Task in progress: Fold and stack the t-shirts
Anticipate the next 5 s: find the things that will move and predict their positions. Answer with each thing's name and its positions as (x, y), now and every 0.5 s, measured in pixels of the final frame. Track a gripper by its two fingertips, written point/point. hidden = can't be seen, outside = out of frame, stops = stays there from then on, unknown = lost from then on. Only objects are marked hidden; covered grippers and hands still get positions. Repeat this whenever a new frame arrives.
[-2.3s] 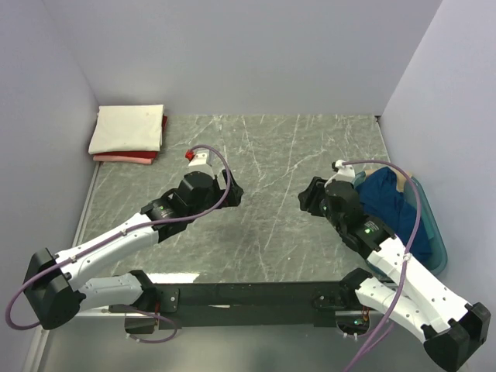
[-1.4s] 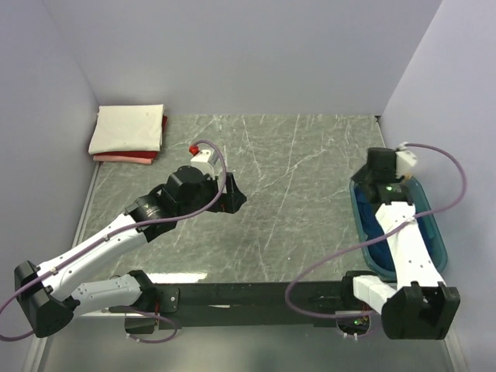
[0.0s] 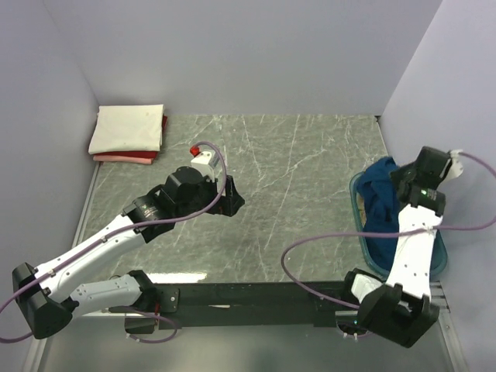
blue Mickey Mouse t-shirt: (391, 209) (344, 162) (275, 167) (237, 212) (239, 212) (241, 211) (236, 207) (239, 197) (245, 185) (244, 173) (222, 165)
robot's left gripper: (219, 195)/(243, 200) (213, 189)/(238, 193) (200, 192)/(224, 190) (198, 223)/(219, 217) (196, 237)/(214, 231) (203, 232)/(211, 230) (199, 192)/(199, 192) (150, 145)/(150, 145) (109, 129)/(109, 129) (170, 125)/(170, 125) (113, 106)/(113, 106)
robot's right gripper: (395, 174)/(395, 174) (385, 91)/(385, 91) (284, 103)/(285, 103) (286, 178)/(293, 181) (266, 233)/(274, 234) (264, 231)/(268, 232) (280, 205)/(280, 205) (342, 164)/(342, 164) (395, 143)/(395, 143) (369, 116)/(369, 116) (339, 139)/(339, 139)

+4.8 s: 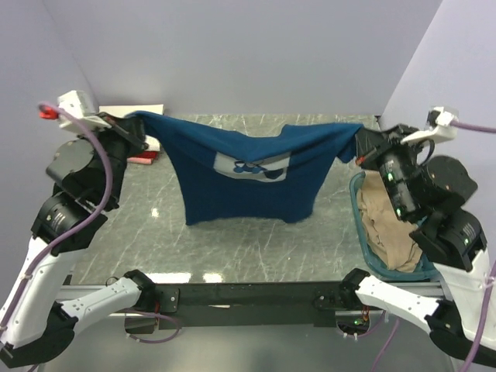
blue Mickey Mouse t-shirt: (244, 166) (179, 170) (139, 167) (157, 156) (210, 173) (225, 178) (225, 178) (225, 178) (226, 178) (232, 178) (232, 182)
robot's left gripper: (138, 114)/(138, 114) (68, 90)/(68, 90) (76, 55)/(76, 55) (126, 56)/(126, 56) (240, 118)/(244, 116) (227, 128)/(241, 121) (174, 202)/(183, 192) (165, 229)/(173, 217) (169, 219)/(169, 219) (161, 195)/(164, 192) (167, 219)/(175, 212)
robot's right gripper: (355, 125)/(355, 125) (276, 156)/(276, 156) (183, 165)/(183, 165) (187, 148)/(187, 148) (291, 173)/(291, 173) (306, 191)/(306, 191) (297, 190)/(297, 190) (296, 191)/(296, 191) (297, 190)/(297, 190) (307, 180)/(307, 180) (305, 181)/(305, 181)

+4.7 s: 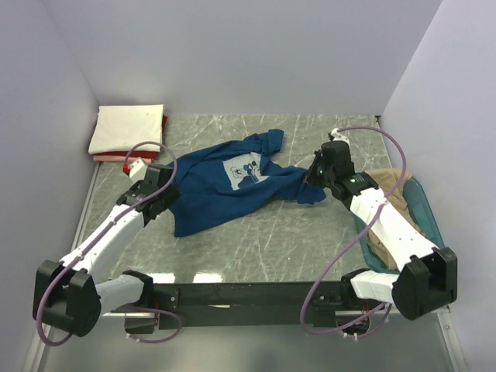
blue Mickey Mouse t-shirt: (233, 181) (231, 182) (230, 183) (231, 181) (231, 181) (229, 183) (228, 184) (228, 185) (229, 192) stops
robot's left gripper: (165, 201)/(174, 193) (166, 234)/(173, 226) (174, 236)/(180, 228) (170, 215)/(170, 215) (134, 197)/(134, 197) (127, 197)/(127, 197) (132, 192)/(132, 192) (134, 188)/(134, 188) (134, 184)/(134, 184) (133, 185)/(133, 185) (130, 186)/(130, 186)
robot's right gripper: (306, 175)/(306, 175) (304, 182)/(304, 182) (304, 182)/(304, 182) (304, 183)/(304, 183) (295, 212)/(297, 212) (290, 218)/(300, 221) (294, 226)/(300, 228) (295, 223)/(295, 223) (288, 229)/(295, 232) (287, 224)/(294, 227) (283, 221)/(286, 223)

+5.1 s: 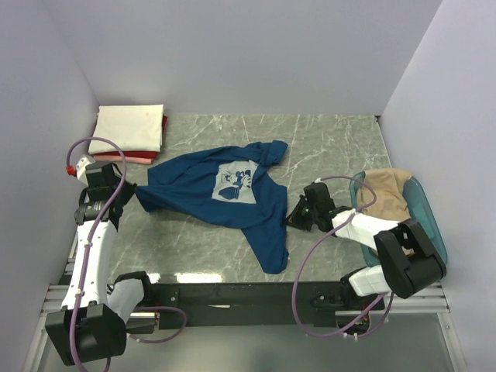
blue Mickey Mouse t-shirt: (229, 194) (236, 188) (239, 186) (249, 185) (249, 135) (256, 111) (257, 137) (258, 161) (257, 161) (251, 163) (250, 163)
robot's left gripper: (130, 186)/(130, 186) (124, 180)/(124, 180) (107, 142)/(107, 142) (105, 113)/(105, 113) (128, 54)/(128, 54) (145, 103)/(145, 103) (162, 201)/(166, 188) (161, 201)/(168, 189) (168, 195)/(168, 195) (151, 191)/(151, 191) (155, 189)/(155, 189)
robot's right gripper: (285, 221)/(285, 221) (312, 193)/(312, 193) (359, 157)/(359, 157) (388, 126)/(388, 126) (346, 43)/(346, 43) (330, 125)/(330, 125) (310, 200)/(317, 207) (303, 202)/(311, 208) (317, 198)/(325, 205) (311, 207)/(319, 213) (287, 222)/(297, 224)

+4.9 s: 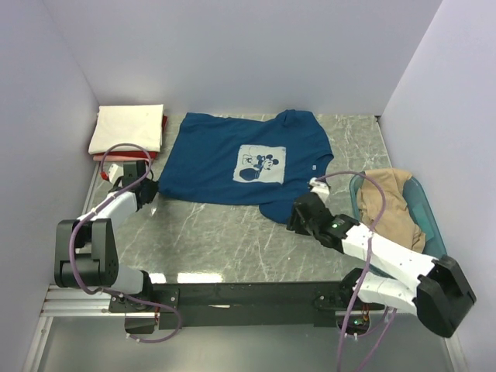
blue Mickey Mouse t-shirt: (250, 163) (250, 163) (249, 161) (249, 160) (249, 160) (249, 160) (249, 160) (249, 161) (250, 166) (253, 172) (253, 175)
robot's left gripper: (155, 189)/(155, 189) (156, 192)/(158, 189) (165, 191)/(167, 189) (223, 199)/(228, 197) (268, 211)/(276, 211) (273, 207)/(278, 207) (274, 209)/(274, 209) (268, 212)/(268, 212) (261, 224)/(261, 224) (256, 245)/(256, 245) (249, 244)/(253, 244)
robot's right gripper: (288, 221)/(298, 223) (276, 214)/(291, 215) (288, 182)/(288, 182) (292, 184)/(301, 186) (300, 202)/(308, 205) (300, 201)/(308, 204) (298, 205)/(305, 209) (301, 209)/(301, 209) (303, 235)/(303, 235) (301, 262)/(305, 265) (306, 238)/(312, 243)

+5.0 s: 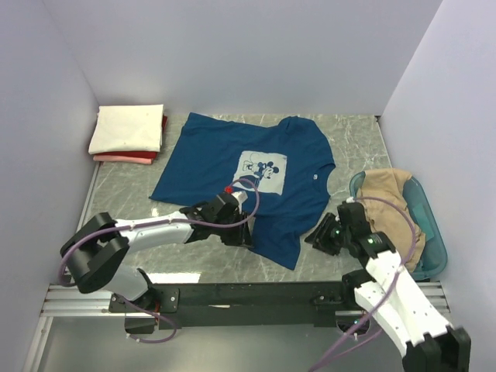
blue Mickey Mouse t-shirt: (253, 175) (253, 175) (253, 175) (253, 175) (253, 178) (253, 178) (253, 178) (253, 180) (254, 183) stops
robot's left gripper: (249, 245)/(253, 245) (274, 243)/(276, 243) (292, 263)/(292, 263) (283, 268)/(283, 268) (273, 276)/(273, 276) (274, 286)/(274, 286) (273, 259)/(275, 259) (279, 270)/(280, 270) (281, 282)/(282, 283) (243, 221)/(249, 219) (172, 152)/(179, 147)
robot's right gripper: (306, 240)/(312, 245) (317, 212)/(322, 217) (321, 195)/(324, 199) (319, 193)/(322, 196) (319, 196)/(322, 198) (327, 187)/(332, 191) (313, 223)/(319, 228) (307, 225)/(312, 228) (317, 232)/(317, 232) (317, 234)/(317, 234) (314, 234)/(314, 234)

